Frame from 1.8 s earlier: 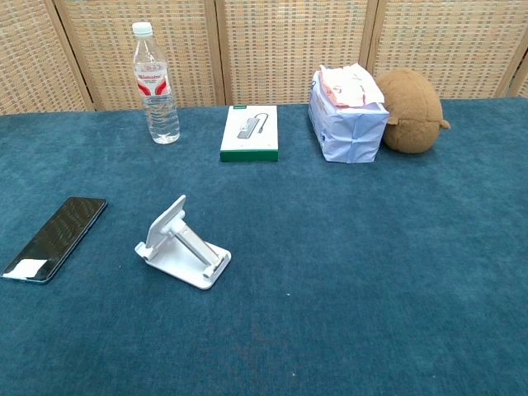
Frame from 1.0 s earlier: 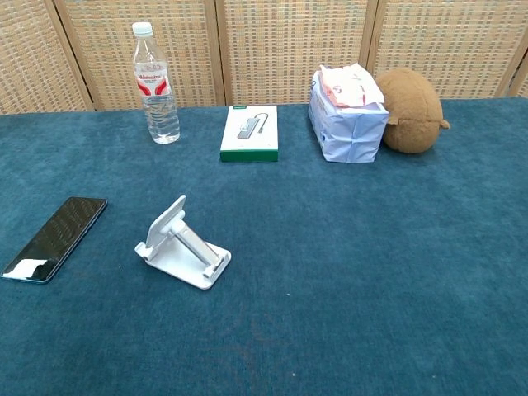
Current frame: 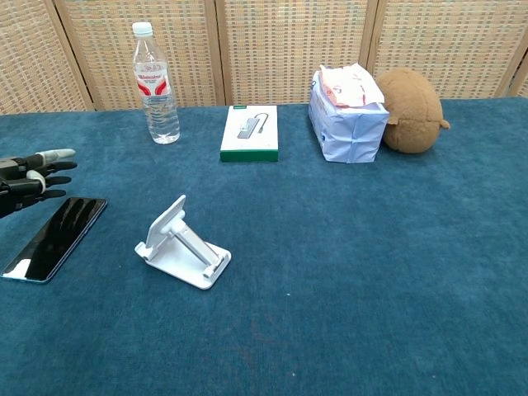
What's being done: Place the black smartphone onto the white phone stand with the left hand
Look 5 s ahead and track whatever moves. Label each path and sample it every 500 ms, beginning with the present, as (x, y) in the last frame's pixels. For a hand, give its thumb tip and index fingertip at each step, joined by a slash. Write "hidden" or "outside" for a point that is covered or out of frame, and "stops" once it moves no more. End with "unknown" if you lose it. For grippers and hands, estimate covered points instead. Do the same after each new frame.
black smartphone: (56, 239) (58, 241) (67, 246) (72, 258) (64, 267) stops
left robot hand: (30, 172)/(75, 152) (35, 183)/(82, 161) (53, 192)/(102, 170) (75, 206)/(129, 183) (76, 215)/(137, 189) (88, 250)/(124, 173) (66, 261)/(89, 169) (64, 275)/(86, 196) (69, 288)/(91, 225) (73, 290)/(93, 231) (76, 290)/(92, 241)

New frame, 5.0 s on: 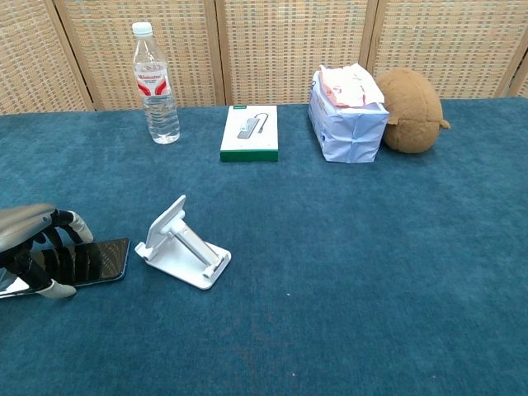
black smartphone: (64, 267) (64, 267) (63, 261) (65, 232) (90, 162) (130, 148) (161, 163) (157, 181) (158, 187) (164, 185) (169, 190)
left robot hand: (76, 290)/(92, 241) (77, 290)/(92, 241) (80, 284)/(88, 235) (81, 251)/(87, 203) (96, 185)/(109, 139) (125, 175)/(144, 119) (151, 190)/(172, 129) (146, 206)/(169, 146) (148, 211)/(170, 152) (155, 209)/(176, 149) (160, 213)/(182, 158)

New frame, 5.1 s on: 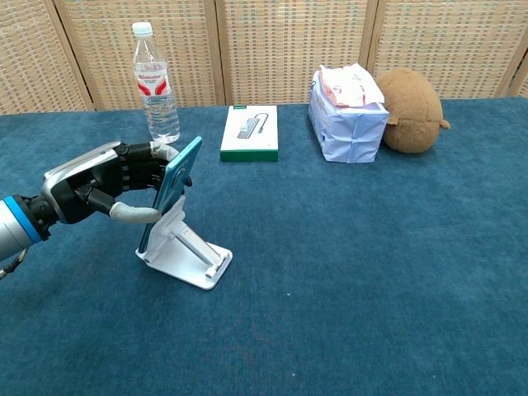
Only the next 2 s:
left robot hand: (161, 215)/(183, 161) (158, 224)/(180, 170) (155, 215)/(177, 136) (141, 194)/(160, 94) (123, 172)/(138, 59)

